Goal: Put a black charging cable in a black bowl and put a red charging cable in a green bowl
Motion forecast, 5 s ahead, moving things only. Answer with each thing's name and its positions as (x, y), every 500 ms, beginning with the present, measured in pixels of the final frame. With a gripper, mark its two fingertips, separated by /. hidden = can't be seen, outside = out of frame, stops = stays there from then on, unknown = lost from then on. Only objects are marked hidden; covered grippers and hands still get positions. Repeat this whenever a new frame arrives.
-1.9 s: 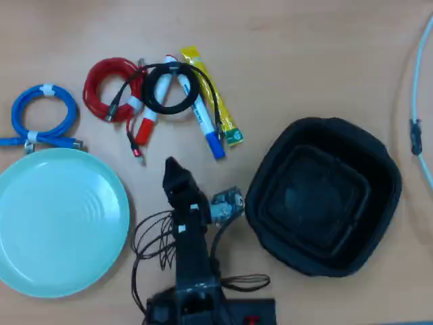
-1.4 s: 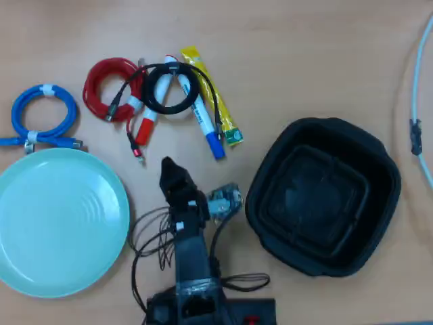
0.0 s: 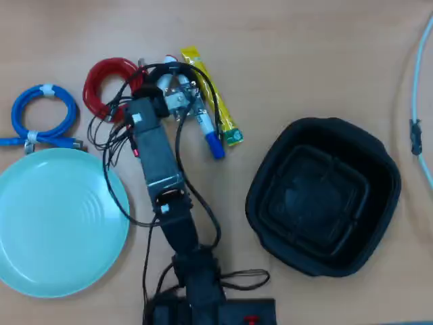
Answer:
black charging cable: (170, 91) (170, 91) (169, 95) (169, 99) (158, 109) (172, 114) (213, 132) (258, 162) (303, 192) (311, 200) (308, 204)
gripper: (146, 87)/(147, 121) (164, 79)/(161, 112) (167, 90)/(164, 120) (165, 122)/(165, 122) (153, 123)/(153, 123) (159, 121)/(159, 121) (231, 124)/(231, 124) (299, 178)/(299, 178) (309, 178)/(301, 181) (311, 149)/(288, 161) (168, 105)/(169, 130)

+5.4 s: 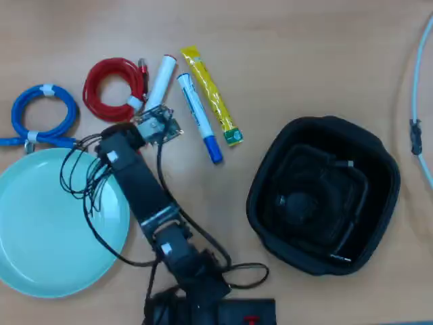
red charging cable: (116, 95) (116, 95) (116, 95) (116, 95) (114, 102) (112, 110) (104, 100) (58, 123) (41, 180) (54, 212) (76, 226)
gripper: (117, 128)/(124, 151) (94, 97)/(96, 120) (102, 101)/(102, 123) (102, 101)/(102, 122) (102, 119)/(102, 122) (105, 126)/(106, 128) (100, 118)/(100, 120) (63, 145)/(64, 148) (49, 210)/(50, 212) (41, 232)/(46, 236) (38, 220)/(60, 239)

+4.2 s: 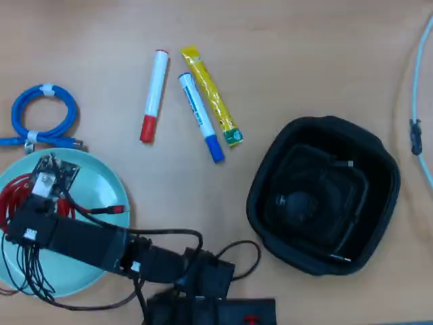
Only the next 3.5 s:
red charging cable: (41, 204) (63, 218) (80, 228) stops
gripper: (46, 225)/(48, 226) (35, 225)/(51, 238) (56, 189)/(72, 212) (132, 109)/(145, 133) (193, 124)/(200, 146) (202, 148)/(209, 172) (197, 167)/(198, 189) (197, 179)/(198, 199)

